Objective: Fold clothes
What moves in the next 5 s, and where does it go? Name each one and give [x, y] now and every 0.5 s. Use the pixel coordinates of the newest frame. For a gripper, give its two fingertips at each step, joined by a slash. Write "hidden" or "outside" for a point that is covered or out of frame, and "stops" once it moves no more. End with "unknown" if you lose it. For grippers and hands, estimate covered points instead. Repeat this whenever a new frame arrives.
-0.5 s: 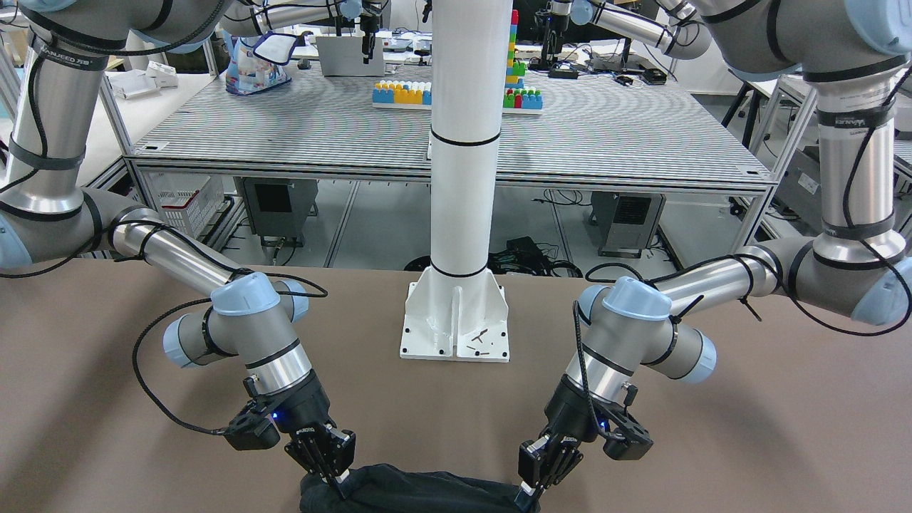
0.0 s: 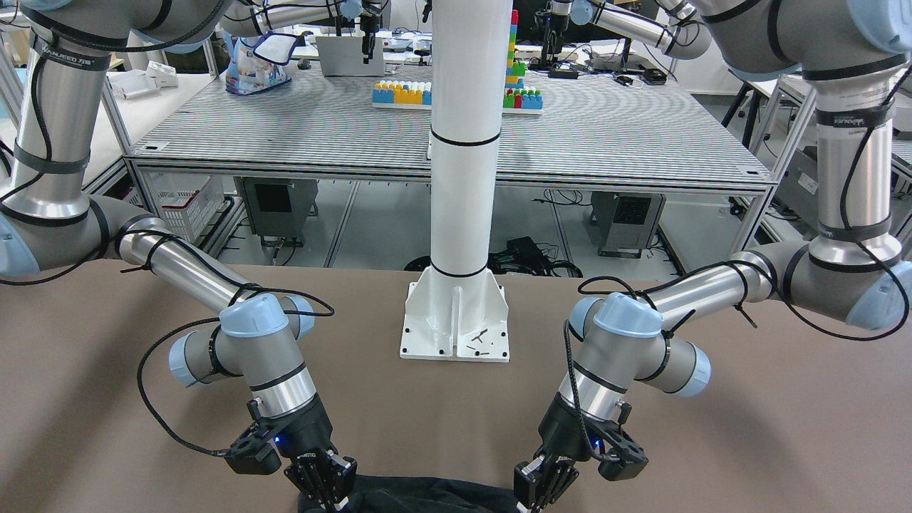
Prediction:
left gripper: [332, 512]/[339, 510] [321, 512]/[344, 511] [309, 512]/[349, 511] [322, 512]/[373, 510] [339, 512]/[401, 509] outside outside outside outside outside outside

